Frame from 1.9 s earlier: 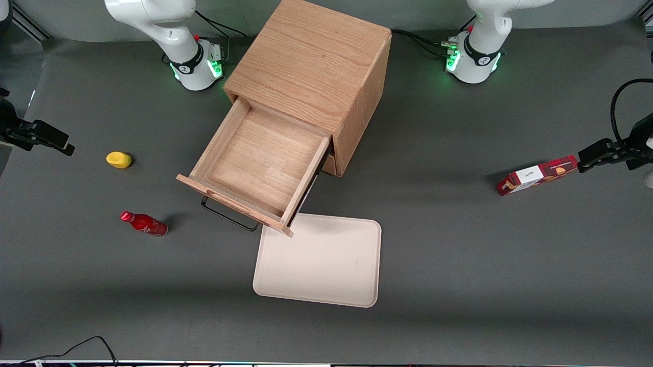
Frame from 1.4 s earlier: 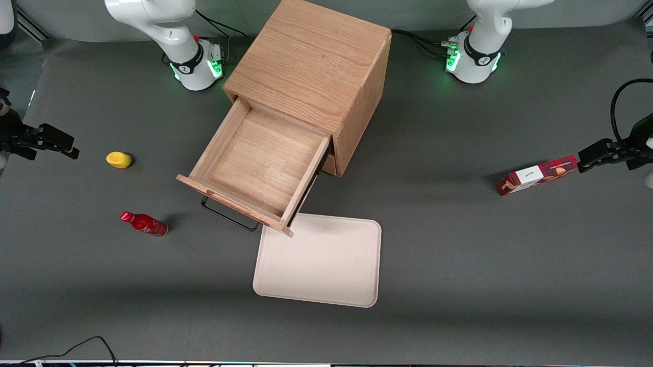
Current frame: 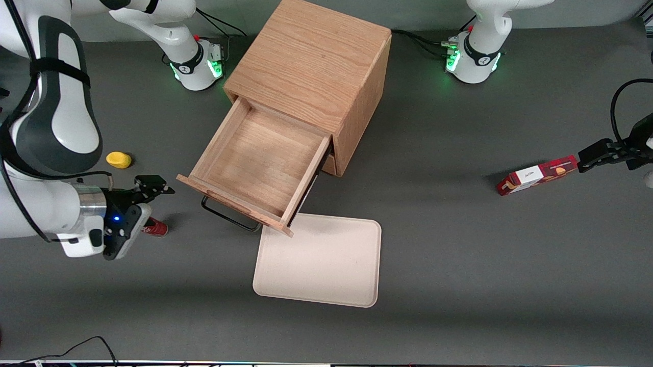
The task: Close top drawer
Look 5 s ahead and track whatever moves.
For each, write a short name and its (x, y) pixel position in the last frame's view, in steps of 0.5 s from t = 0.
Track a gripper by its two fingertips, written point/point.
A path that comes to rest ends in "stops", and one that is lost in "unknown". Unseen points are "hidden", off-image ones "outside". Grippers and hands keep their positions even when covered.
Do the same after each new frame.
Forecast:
wooden top drawer: (259, 163) (259, 163) (259, 163) (259, 163) (259, 163) (261, 160) (265, 154) (270, 145) (278, 131) (286, 117) (291, 106)
gripper: (153, 221)/(171, 191) (177, 229)/(193, 201) (195, 233)/(210, 205) (208, 236)/(223, 210) (215, 239)/(231, 213) (219, 238)/(235, 212) (226, 232)/(241, 206) (232, 219)/(248, 194) (240, 202)/(255, 176) (249, 186)/(265, 161) (254, 176)/(269, 150)

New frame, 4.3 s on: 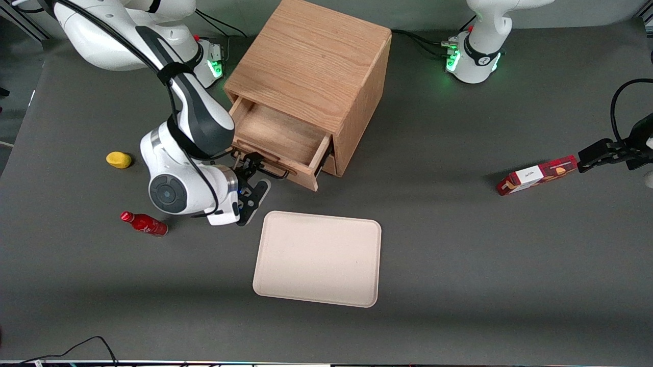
wooden top drawer: (284, 121) (289, 110) (295, 99) (299, 90) (301, 87) stops
gripper: (246, 191)/(262, 165) (253, 179)/(268, 154) (258, 168)/(273, 143) (261, 160)/(276, 134) (262, 157)/(277, 132) (262, 157)/(277, 132) (262, 156)/(278, 131) (262, 155)/(278, 131) stops

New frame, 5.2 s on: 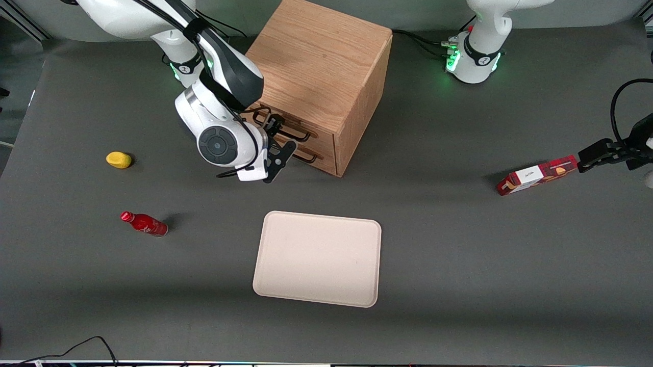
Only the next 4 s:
gripper: (262, 151)/(279, 126) (261, 150)/(278, 125) (259, 148)/(276, 123) (257, 147)/(275, 121) (253, 146)/(270, 120) (220, 154)/(242, 127) (149, 163)/(179, 143) (78, 171)/(117, 164) (38, 149)/(76, 149)

